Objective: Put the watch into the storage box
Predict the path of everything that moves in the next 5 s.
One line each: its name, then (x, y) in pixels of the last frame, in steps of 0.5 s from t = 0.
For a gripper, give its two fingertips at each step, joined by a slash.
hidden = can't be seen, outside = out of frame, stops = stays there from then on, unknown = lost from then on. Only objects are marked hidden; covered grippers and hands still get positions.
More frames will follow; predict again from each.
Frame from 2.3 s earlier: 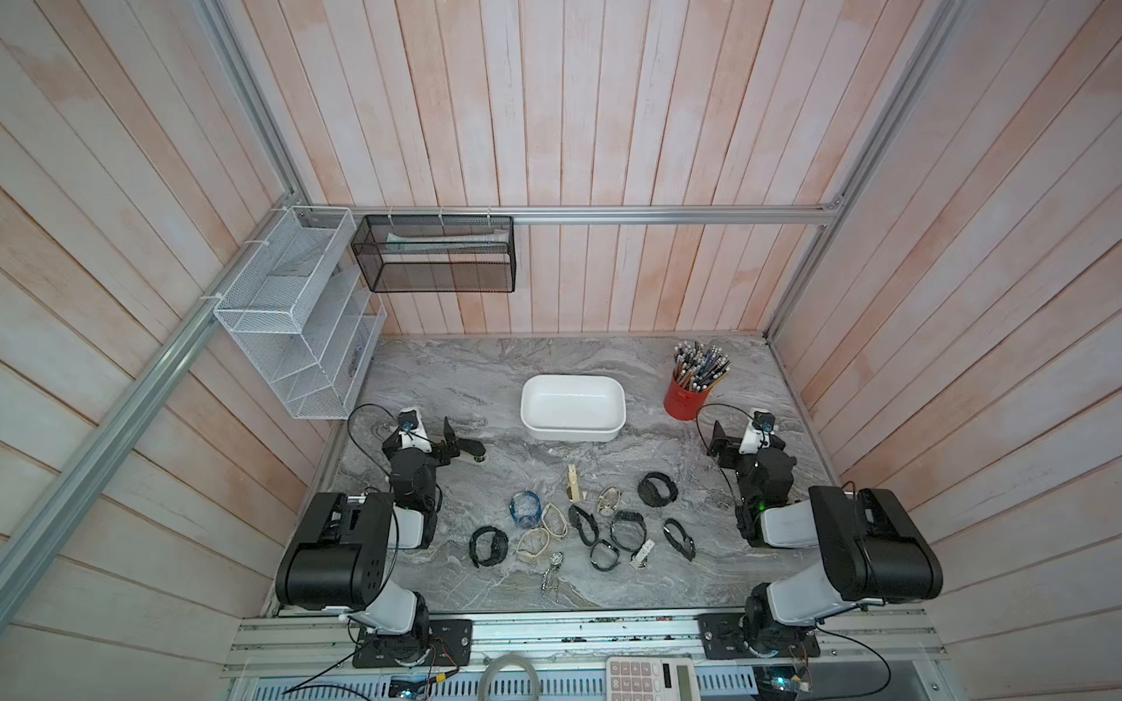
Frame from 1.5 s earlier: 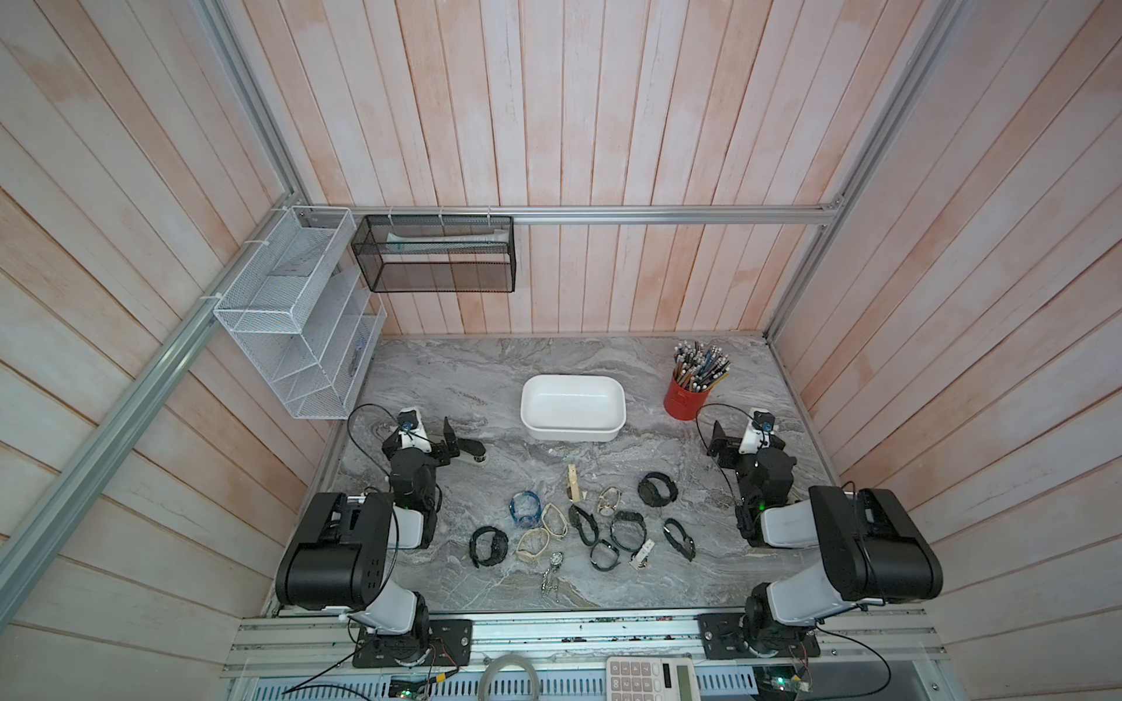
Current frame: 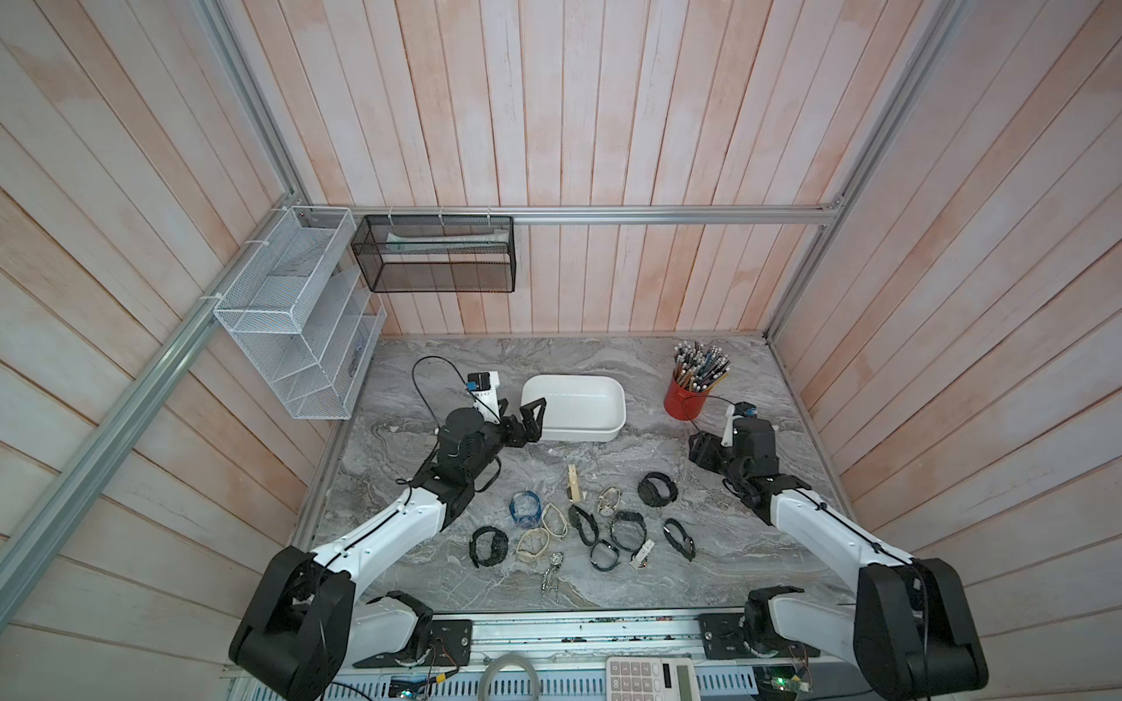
chunky black watch: (657, 489) (657, 492) (656, 495) (655, 496) (653, 488) (639, 436) (610, 391) (590, 393) (586, 402) stops
robot's left gripper: (509, 401)/(546, 402) (532, 408)/(570, 415) (532, 408)/(570, 415) (532, 408)/(570, 414) (529, 408)/(568, 414) (523, 414)/(562, 420) (513, 423)/(553, 428) (511, 426)/(551, 430) (510, 427)/(550, 431) (508, 426)/(548, 430) (500, 430)/(541, 432)
robot's right gripper: (689, 437)/(713, 445) (663, 469)/(680, 473) (663, 471)/(678, 475) (663, 473)/(679, 476) (664, 487)/(668, 487) (658, 422)/(660, 422) (615, 372)/(617, 372) (598, 381)/(600, 381) (593, 390)/(598, 389) (588, 366)/(613, 362) (604, 384)/(634, 380)

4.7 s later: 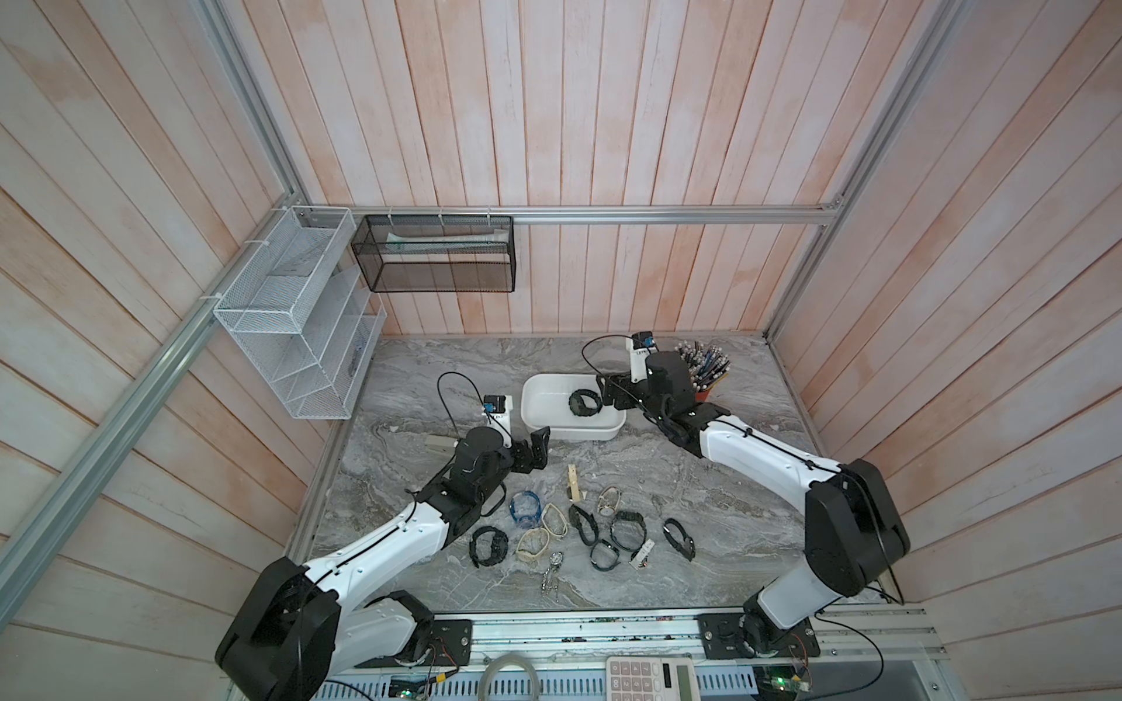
chunky black watch: (489, 545) (489, 545) (489, 545) (489, 545) (487, 545) (498, 515) (517, 442) (554, 393) (587, 380) (600, 388) (603, 393)
robot's left gripper: (508, 427)/(549, 431) (488, 449)/(525, 446) (461, 525)/(486, 511) (459, 556)/(477, 544) (467, 551)/(475, 547) (480, 517)/(482, 516) (500, 440)/(502, 439) (540, 384)/(543, 384) (579, 373)/(581, 373) (588, 378)/(590, 379) (592, 384)/(594, 384)
robot's right gripper: (597, 378)/(628, 373) (603, 379)/(634, 374) (598, 369)/(628, 364) (597, 366)/(627, 360) (595, 366)/(626, 361) (596, 367)/(626, 362) (613, 380)/(644, 377) (638, 389)/(669, 388) (650, 403)/(682, 405) stops

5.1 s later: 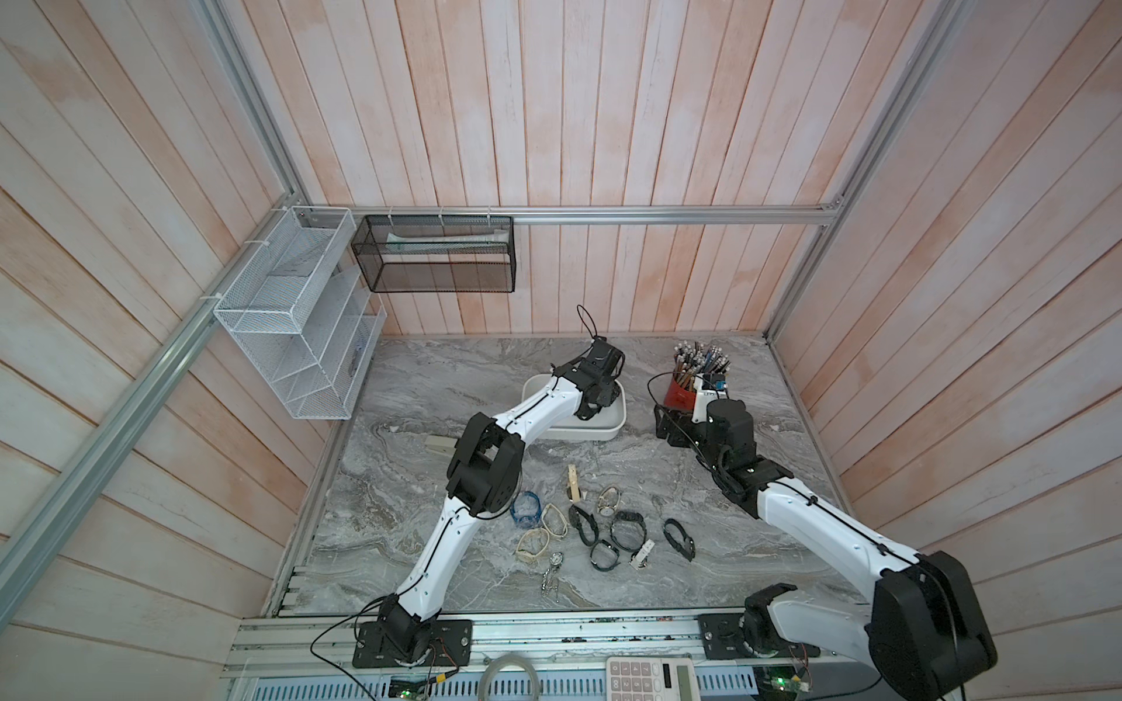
slim black watch: (678, 538) (678, 538) (678, 538) (678, 538) (678, 538) (678, 538) (678, 538) (677, 537) (669, 505) (643, 440) (604, 400)
robot's left gripper: (592, 385)/(594, 385) (586, 380)/(608, 384) (538, 378)/(578, 380) (528, 407)/(564, 405) (525, 399)/(562, 398) (518, 402)/(555, 400) (515, 403)/(553, 401) (513, 407)/(551, 405) (512, 409)/(550, 406) (498, 419)/(537, 415) (488, 440)/(527, 434)
robot's right gripper: (656, 406)/(688, 409) (656, 406)/(688, 409) (656, 406)/(688, 409) (653, 421)/(683, 424) (652, 484)/(671, 485) (653, 513)/(668, 513) (655, 524)/(667, 524) (660, 524)/(663, 524) (661, 496)/(662, 496) (640, 412)/(641, 412) (605, 378)/(606, 378)

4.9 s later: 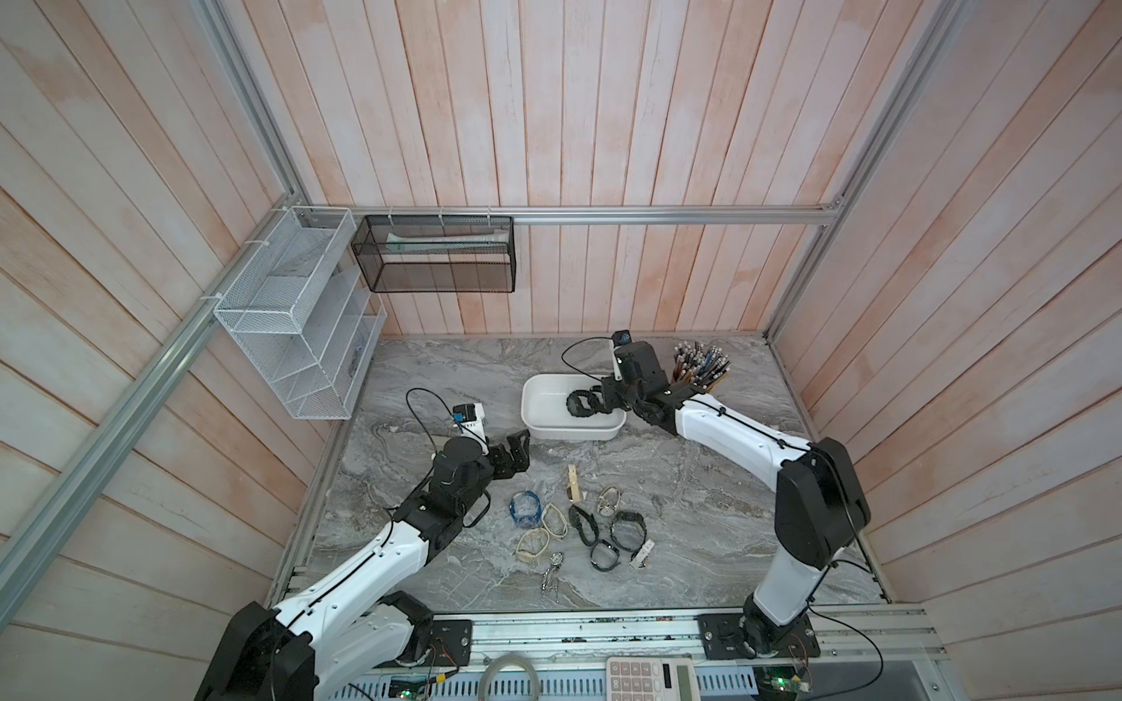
blue watch: (526, 508) (526, 508) (526, 508) (526, 508) (526, 508) (526, 508) (526, 508) (526, 508) (527, 496) (538, 439) (546, 391)
robot's left gripper: (489, 438)/(528, 433) (487, 441)/(526, 435) (488, 441)/(527, 434) (489, 441)/(527, 434) (489, 446)/(528, 440) (490, 476)/(517, 472) (501, 498)/(516, 496) (512, 501)/(519, 501) (515, 491)/(518, 491) (523, 433)/(526, 433) (537, 378)/(540, 379)
robot's right gripper: (609, 379)/(610, 379) (592, 389)/(593, 388) (592, 397)/(593, 397) (588, 392)/(609, 388) (600, 390)/(629, 385) (599, 383)/(628, 378) (599, 379)/(627, 374) (599, 379)/(629, 374) (599, 378)/(629, 373) (605, 380)/(635, 375) (627, 391)/(657, 387)

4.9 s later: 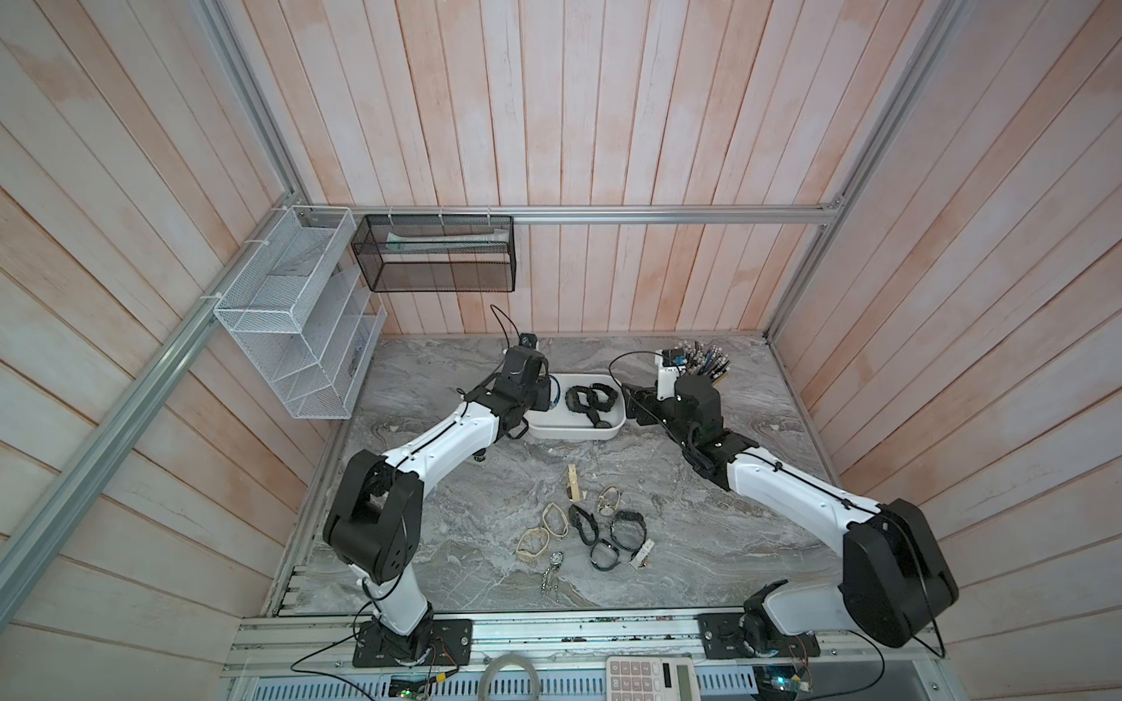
cream-strap watch: (643, 554) (643, 554) (643, 554) (643, 554) (643, 554) (643, 554) (643, 554) (640, 556) (636, 557) (644, 546) (653, 524)
robot's left gripper: (534, 383)/(537, 383) (540, 386)/(542, 387) (544, 391)/(547, 392) (542, 391)/(554, 393) (521, 384)/(560, 386) (512, 403)/(551, 403) (508, 405)/(547, 405) stops
robot's right gripper: (622, 386)/(653, 382) (634, 392)/(665, 390) (639, 389)/(670, 388) (641, 386)/(672, 384) (637, 388)/(667, 386) (624, 442)/(654, 440) (621, 509)/(650, 511) (626, 540)/(648, 544) (630, 545)/(643, 548) (638, 531)/(646, 532) (659, 491)/(668, 491)

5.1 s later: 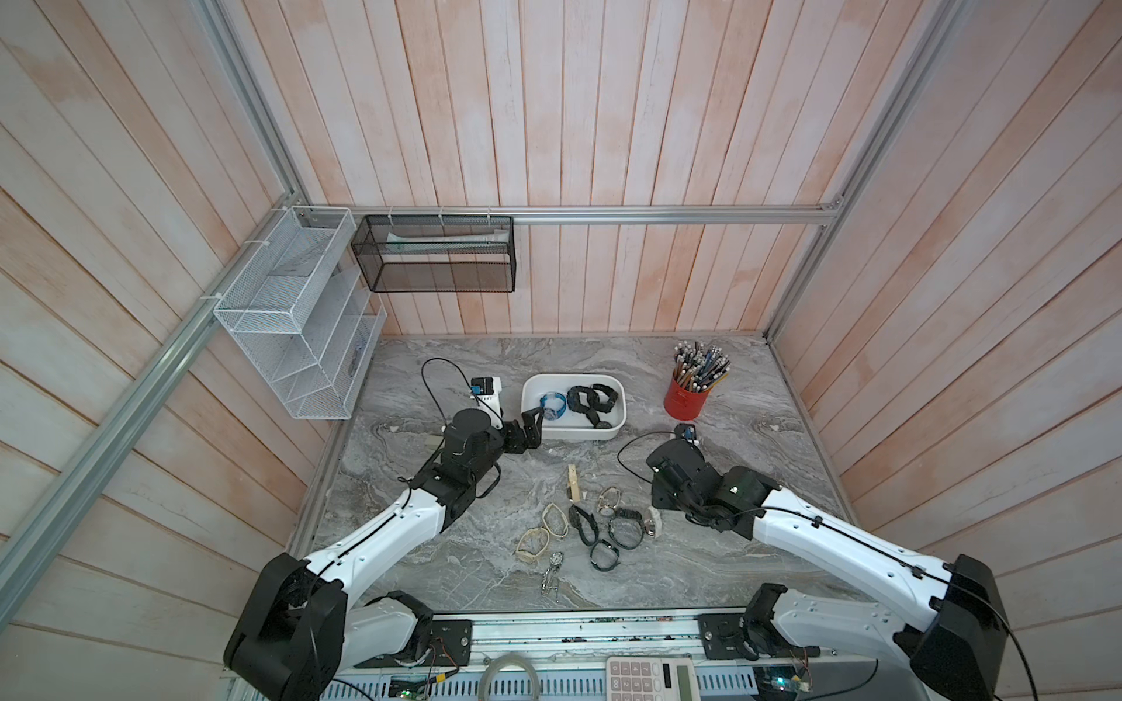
cream-strap watch: (654, 520) (654, 520) (654, 524) (654, 518) (642, 466) (611, 413) (594, 414) stops
robot's left gripper: (503, 410)/(542, 410) (500, 415)/(539, 414) (502, 418)/(541, 417) (501, 418)/(540, 417) (499, 420)/(538, 418) (491, 422)/(531, 420) (486, 428)/(527, 424) (488, 429)/(528, 425) (497, 433)/(535, 429) (520, 444)/(549, 441) (554, 469)/(580, 470)
robot's right gripper: (659, 482)/(667, 483) (639, 476)/(660, 476) (641, 512)/(660, 511) (652, 506)/(656, 505) (650, 437)/(654, 436) (611, 378)/(614, 377) (595, 387)/(598, 386) (592, 403)/(596, 402) (594, 391)/(619, 387) (618, 384)/(648, 381) (620, 382)/(651, 379)

